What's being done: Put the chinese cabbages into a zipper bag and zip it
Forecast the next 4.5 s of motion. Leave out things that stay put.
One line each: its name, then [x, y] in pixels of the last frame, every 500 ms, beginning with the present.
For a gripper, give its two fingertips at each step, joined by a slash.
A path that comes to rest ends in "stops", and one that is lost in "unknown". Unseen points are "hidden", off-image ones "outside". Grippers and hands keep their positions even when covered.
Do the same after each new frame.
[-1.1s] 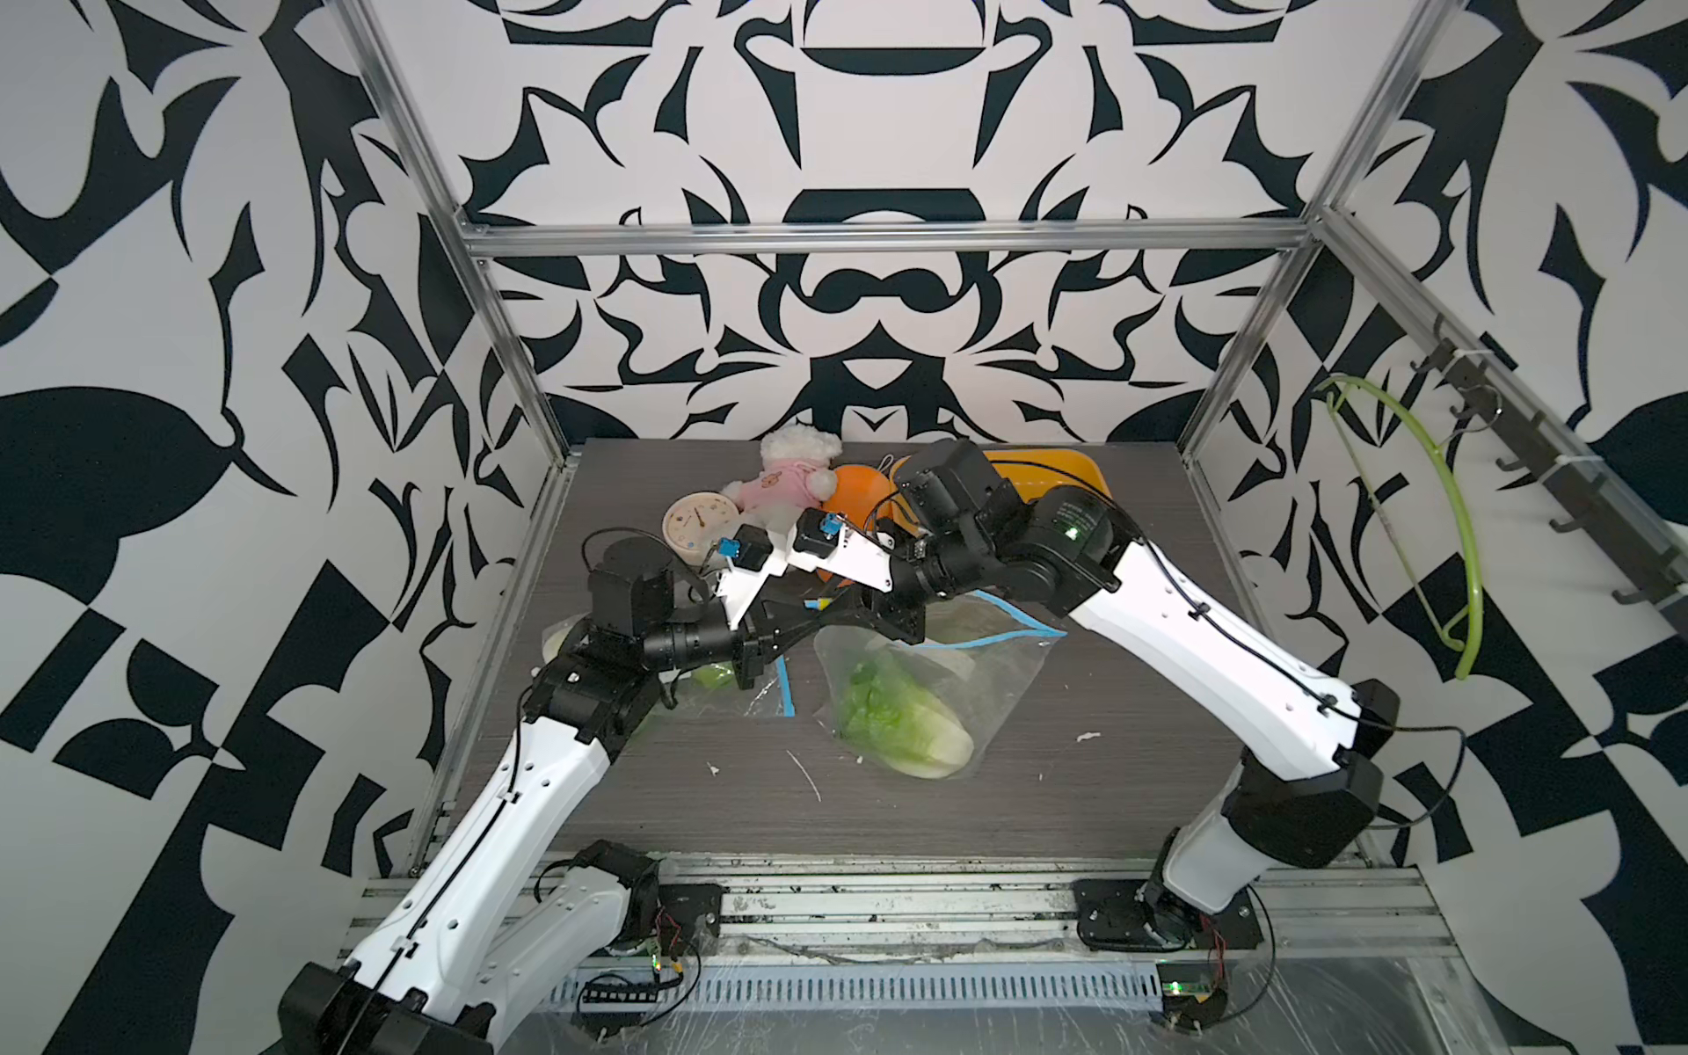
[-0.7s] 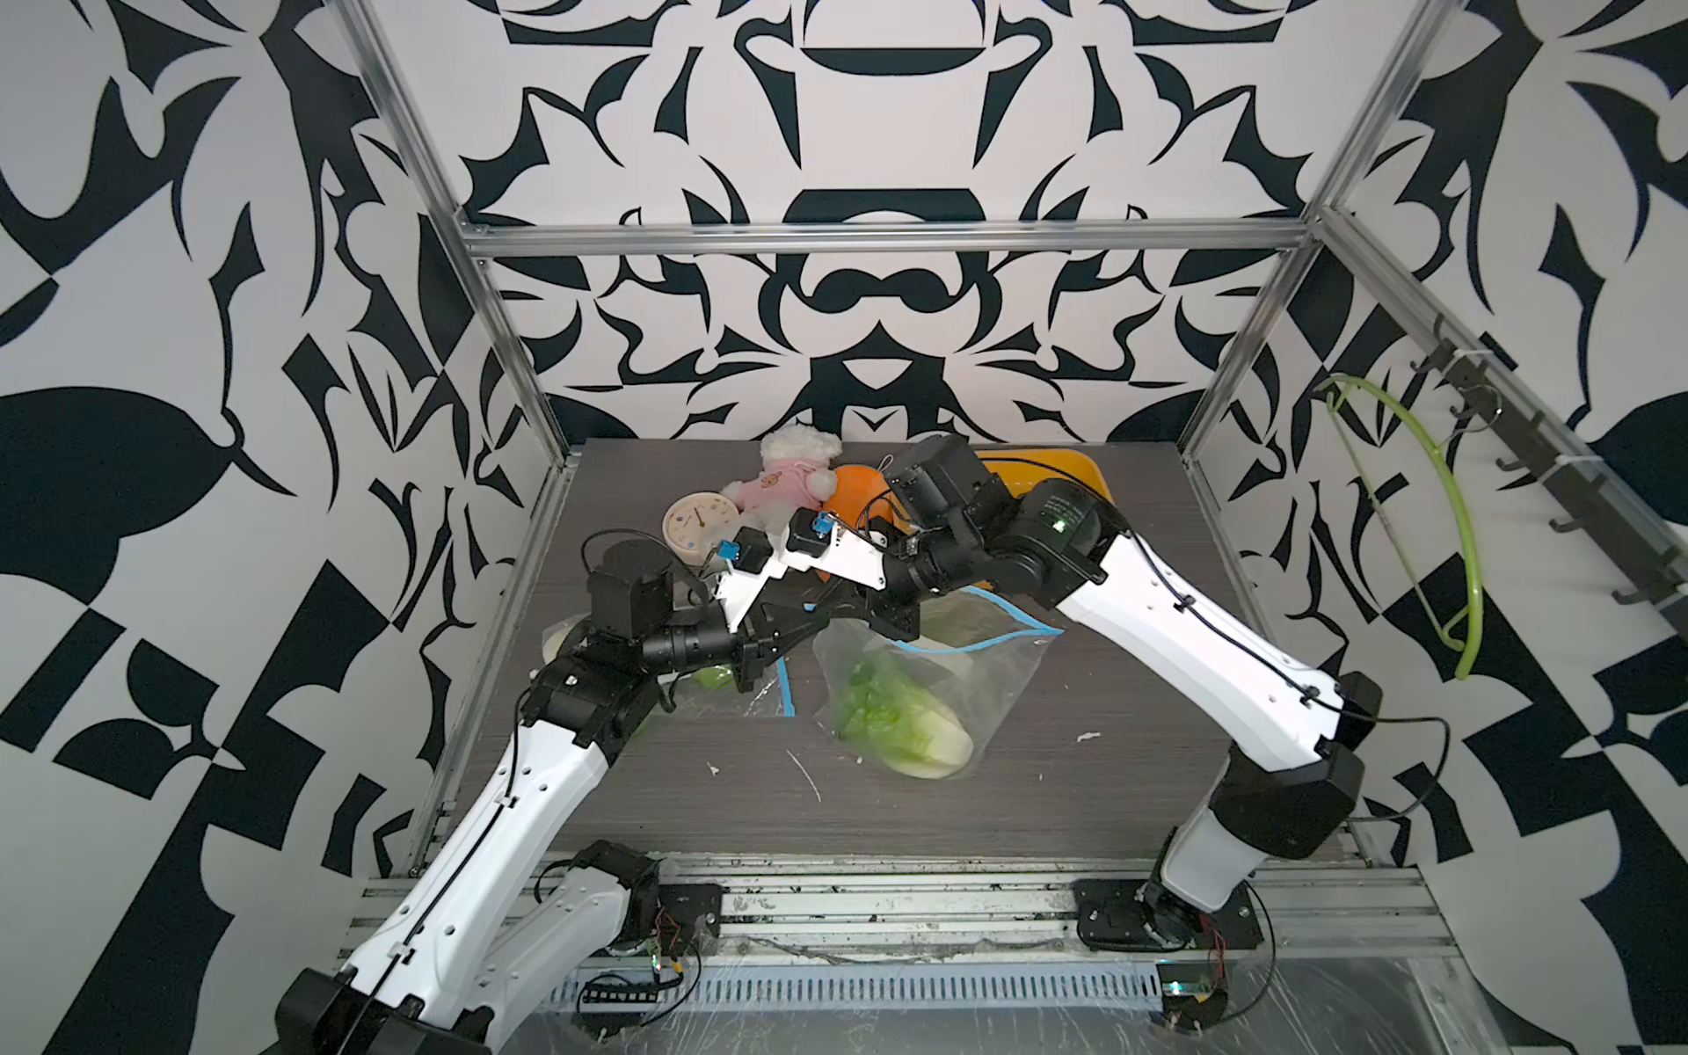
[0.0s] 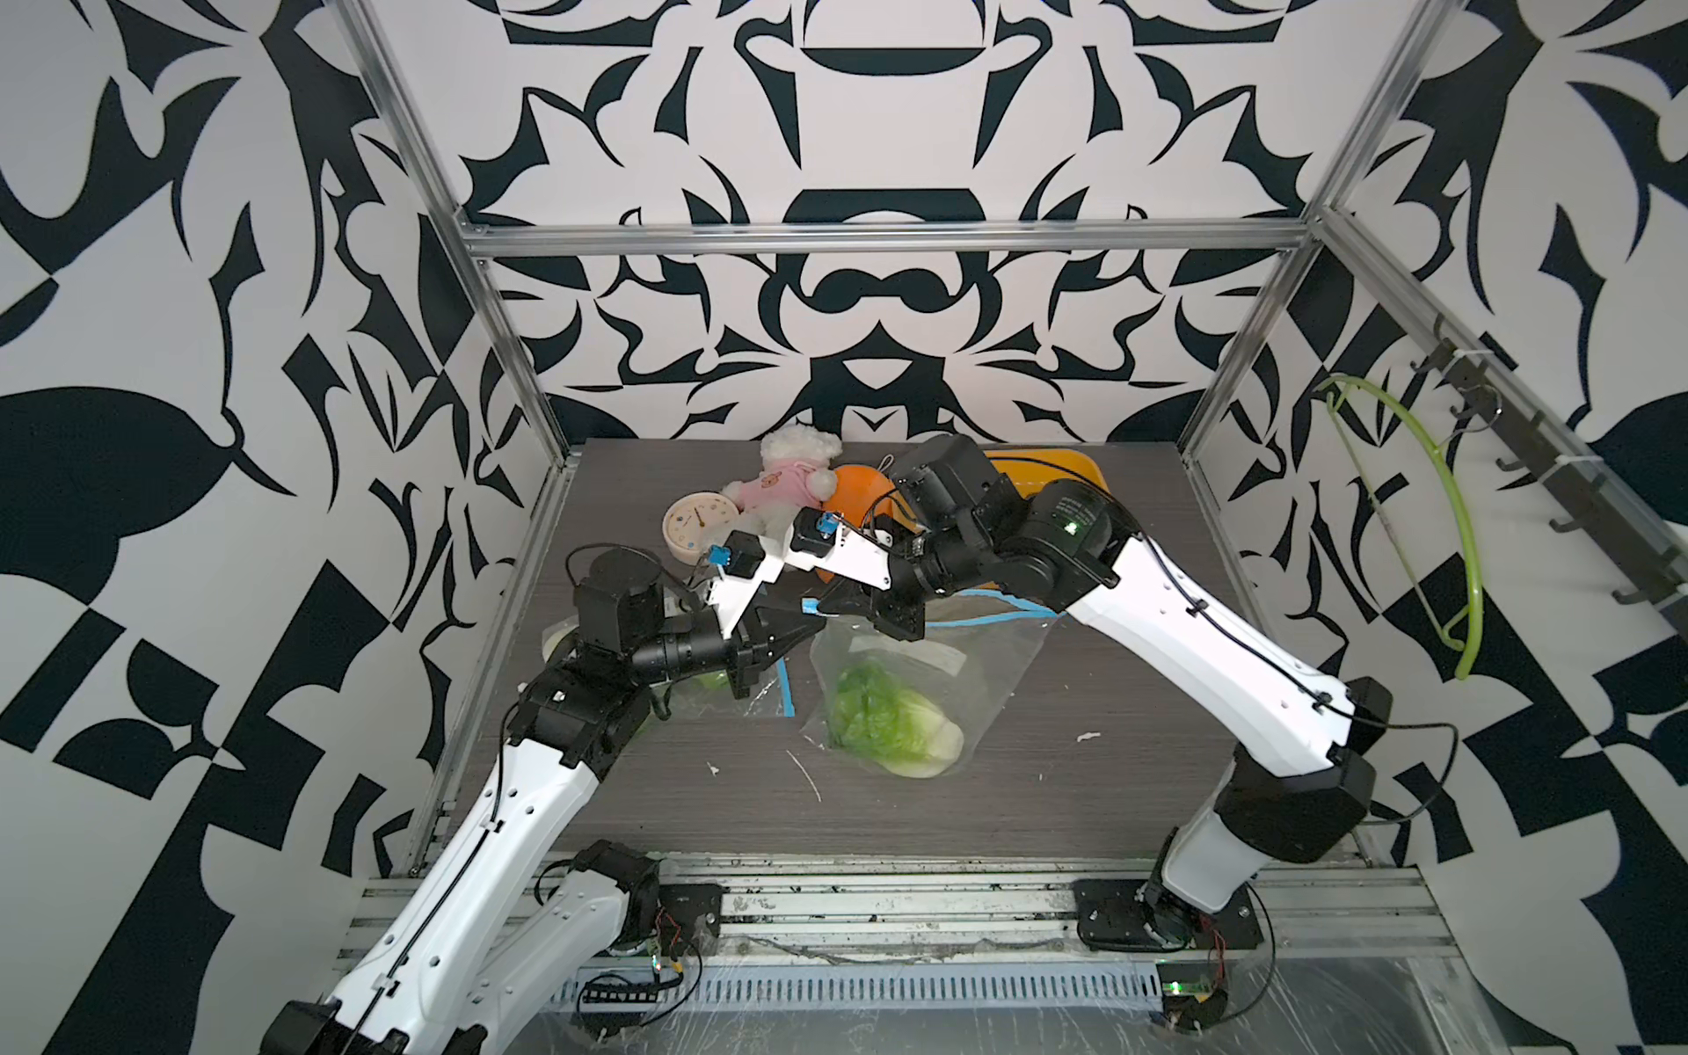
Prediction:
clear zipper bag with blue seal: [923, 678] [902, 665] [887, 640] [883, 627] [895, 629] [917, 647] [942, 667] [965, 685] stops
chinese cabbage: [894, 717] [865, 699] [856, 676] [854, 667] [864, 660] [867, 663] [876, 671] [895, 694] stops
robot's left gripper: [823, 619]/[823, 619] [813, 599]/[813, 599] [791, 574]/[791, 574] [785, 550]/[785, 550] [786, 526]/[786, 526] [881, 536]/[881, 536] [1057, 715]/[1057, 715] [1042, 703]/[1107, 743] [690, 562]/[768, 545] [550, 641]/[617, 606]
robot's right gripper: [819, 599]/[819, 595] [861, 583]/[862, 579] [928, 582]/[930, 579] [996, 564]/[998, 562] [988, 563]/[1007, 543] [989, 527]/[1036, 511] [1057, 553]/[1114, 561] [1079, 569]/[1137, 583] [1111, 605]/[1183, 629] [1106, 623]/[1174, 642]

